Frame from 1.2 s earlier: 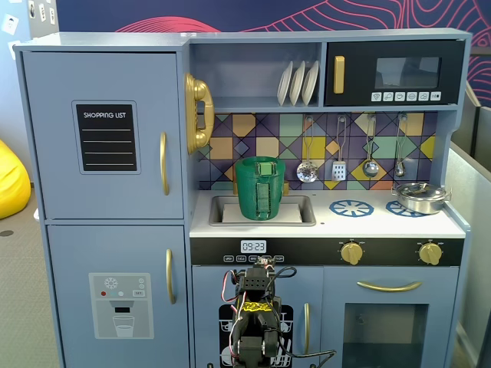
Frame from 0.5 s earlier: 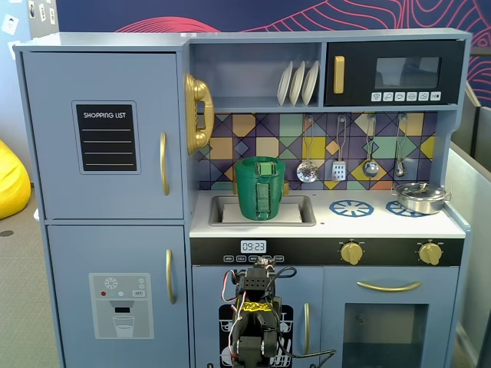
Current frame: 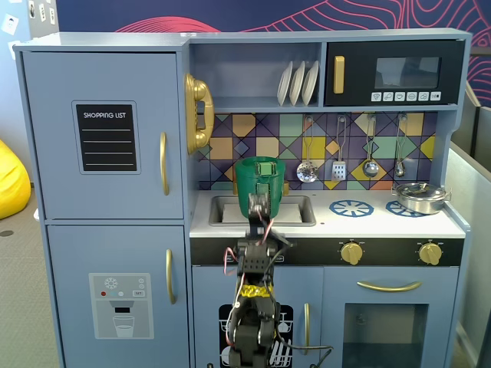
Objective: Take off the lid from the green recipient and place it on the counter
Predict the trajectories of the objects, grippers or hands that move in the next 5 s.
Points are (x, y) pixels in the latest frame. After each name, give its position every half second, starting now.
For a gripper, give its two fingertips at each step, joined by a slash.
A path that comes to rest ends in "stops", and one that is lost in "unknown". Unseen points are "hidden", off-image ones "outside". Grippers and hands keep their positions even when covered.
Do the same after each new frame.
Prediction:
green plastic lid: (260, 166) (260, 166) (260, 166) (260, 166) (260, 166) (260, 162) (281, 151) (324, 163) (347, 197) (349, 214) (350, 214)
black robot gripper: (245, 233)/(278, 232) (245, 201)/(283, 199) (245, 174)/(287, 172) (246, 168)/(285, 167) (251, 167)/(281, 166) (256, 165)/(275, 165) (277, 158)/(296, 157) (315, 167)/(334, 167) (335, 198)/(353, 199) (327, 216)/(343, 217) (310, 219)/(325, 221)

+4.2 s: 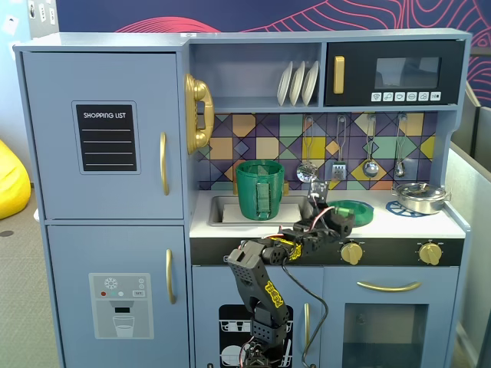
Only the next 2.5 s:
black robot gripper: (337, 214)/(354, 215) (320, 217)/(336, 219) (304, 220)/(317, 222) (289, 230)/(300, 232) (275, 247)/(285, 248) (262, 263)/(269, 263)

